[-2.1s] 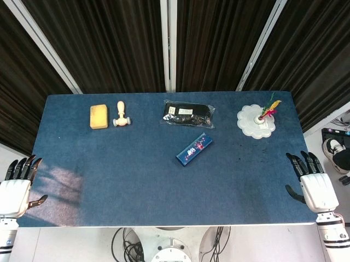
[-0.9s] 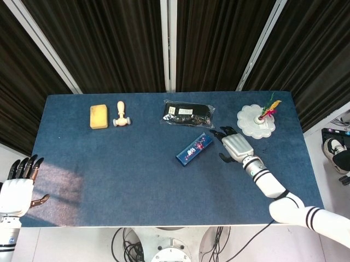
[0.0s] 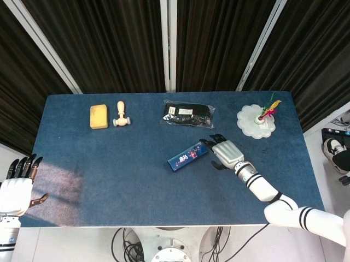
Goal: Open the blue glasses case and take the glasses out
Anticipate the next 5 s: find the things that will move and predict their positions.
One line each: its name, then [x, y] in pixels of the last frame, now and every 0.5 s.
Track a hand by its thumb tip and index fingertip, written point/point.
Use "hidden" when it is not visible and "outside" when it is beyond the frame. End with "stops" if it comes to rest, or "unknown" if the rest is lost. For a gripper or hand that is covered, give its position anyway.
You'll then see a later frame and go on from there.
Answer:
blue glasses case: [188, 157] [188, 157] [188, 157] [188, 157] [188, 157] [196, 168] [196, 166] [196, 164] [189, 160] [177, 154] [174, 154]
wire-frame glasses: hidden hidden hidden hidden hidden [197, 172] [197, 172] [197, 172] [193, 167] [185, 157] [181, 154]
right robot hand: [212, 162]/[200, 140] [201, 162]/[186, 142] [192, 161]/[176, 145] [192, 161]/[178, 147] [192, 161]/[180, 149] [197, 163]/[189, 156] [193, 165]/[181, 152] [193, 175]/[173, 155] [199, 174]/[179, 151] [192, 162]/[174, 140] [183, 179]/[163, 160]

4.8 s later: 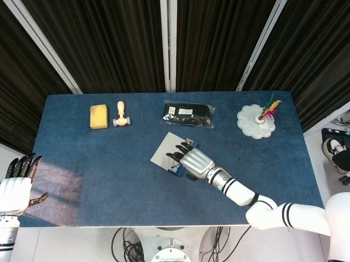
blue glasses case: [174, 154] [174, 154] [179, 150] [180, 150] [176, 152] [170, 163] [170, 177] [170, 177] [188, 179] stops
wire-frame glasses: [181, 154] [181, 154] [186, 149] [188, 148] [182, 148] [174, 155] [171, 168] [171, 168] [182, 172] stops
right robot hand: [185, 175]/[166, 154] [177, 188]/[157, 170] [202, 181]/[185, 162] [211, 158]/[199, 141] [198, 150]/[187, 132] [180, 157]/[166, 140] [181, 173]/[165, 153] [186, 179]/[167, 153] [199, 165]/[185, 140] [192, 166]/[177, 143] [184, 168]/[172, 154]

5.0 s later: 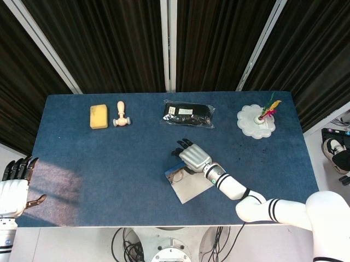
blue glasses case: [190, 179] [190, 179] [189, 177] [187, 170] [184, 163] [184, 158] [186, 159] stops
wire-frame glasses: [184, 172] [184, 172] [183, 171] [182, 164] [181, 157] [181, 154] [187, 164] [190, 170] stops
right robot hand: [184, 168]/[172, 154] [183, 167]/[175, 159] [183, 165]/[177, 160] [182, 160]/[176, 153] [181, 154]/[175, 146] [182, 150]/[175, 141] [183, 151]/[177, 140] [187, 158]/[175, 136] [190, 170]/[184, 162] [190, 170]/[187, 165] [190, 170]/[188, 166]

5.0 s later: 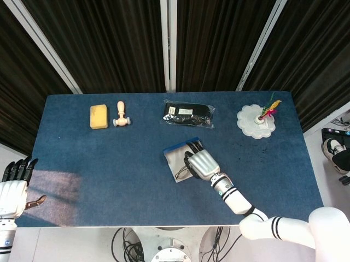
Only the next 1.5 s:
wire-frame glasses: [189, 169] [171, 186] [163, 192] [162, 193]
right robot hand: [190, 170]/[188, 166] [172, 185]/[167, 181] [174, 190]/[155, 173] [233, 171]/[224, 145]

